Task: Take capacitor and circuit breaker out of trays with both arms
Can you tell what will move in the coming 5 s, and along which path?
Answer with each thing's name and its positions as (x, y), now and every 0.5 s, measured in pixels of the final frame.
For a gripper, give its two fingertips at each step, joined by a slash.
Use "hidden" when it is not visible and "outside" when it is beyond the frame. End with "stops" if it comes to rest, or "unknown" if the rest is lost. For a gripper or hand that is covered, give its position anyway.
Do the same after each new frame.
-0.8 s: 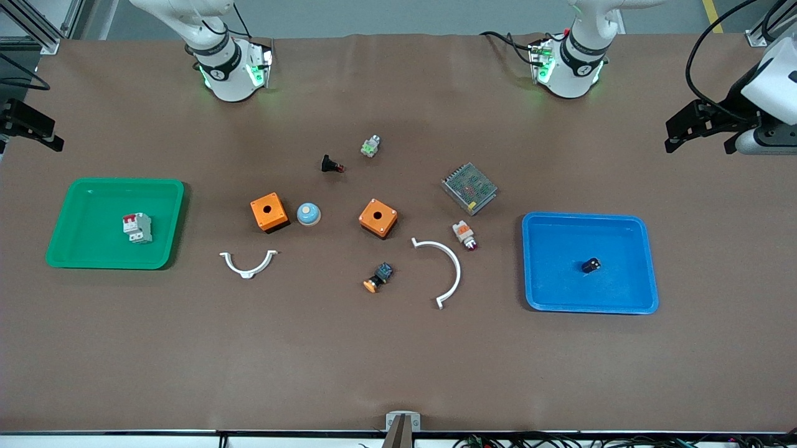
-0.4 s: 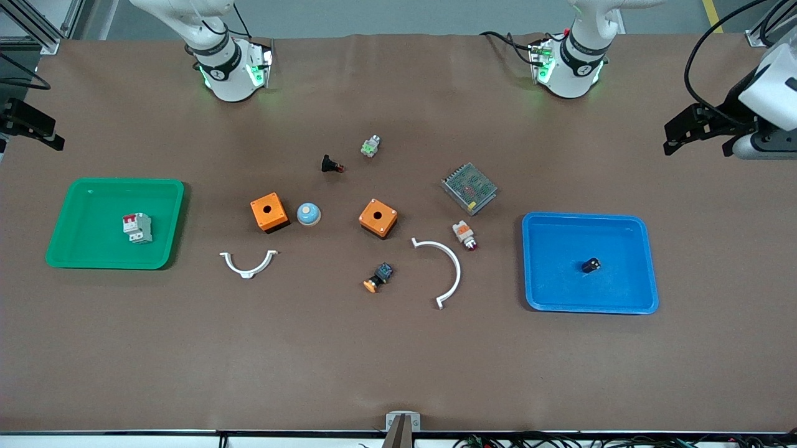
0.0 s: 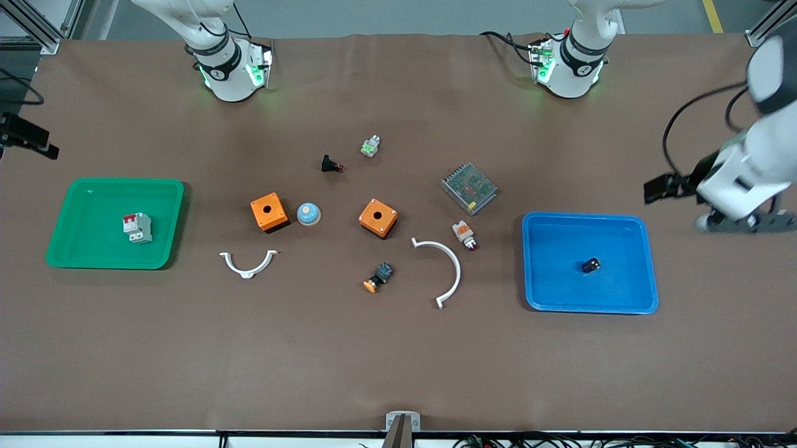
white and red circuit breaker: (137, 228) (137, 228) (137, 228) (137, 228) (137, 229) (131, 229) (123, 239) (161, 254) (209, 269) (251, 268) (274, 268)
small black capacitor: (590, 265) (590, 265) (590, 265) (590, 265) (582, 264) (537, 256) (455, 249) hidden hidden hidden (435, 263)
robot's left gripper: (647, 200)/(695, 200) (604, 255)/(642, 255) (584, 268)/(612, 267) (581, 267)/(601, 267) (583, 271)/(595, 271) (536, 262)/(549, 262) (457, 252)/(469, 249) (430, 265)/(442, 262) (426, 268)/(442, 264) (461, 285)/(498, 276) (599, 259)/(649, 254)
robot's right gripper: (5, 156)/(56, 155) (46, 224)/(87, 222) (106, 241)/(141, 233) (113, 242)/(146, 234) (119, 235)/(148, 227) (127, 231)/(141, 228) (116, 239)/(130, 237) (156, 255)/(170, 256) (207, 270)/(221, 274) (264, 267)/(277, 272) (265, 268)/(281, 274)

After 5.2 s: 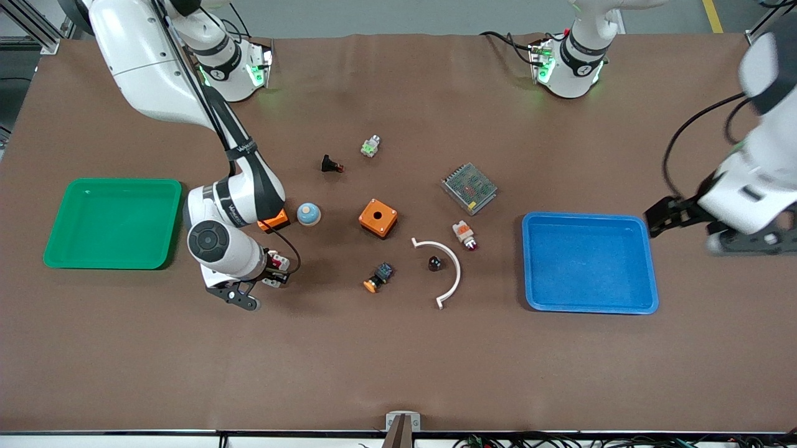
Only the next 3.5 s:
robot's left gripper: (651, 235)/(705, 234) (691, 181)/(746, 180) (685, 155)/(740, 153) (688, 155)/(743, 153) (683, 152)/(737, 151) (663, 149)/(717, 150) stops
robot's right gripper: (266, 270)/(282, 277) (230, 278)/(260, 294) (141, 263)/(181, 269) (86, 217)/(131, 219) (75, 198)/(117, 199) (65, 192)/(108, 193) (53, 190)/(96, 192) (33, 174)/(79, 175)

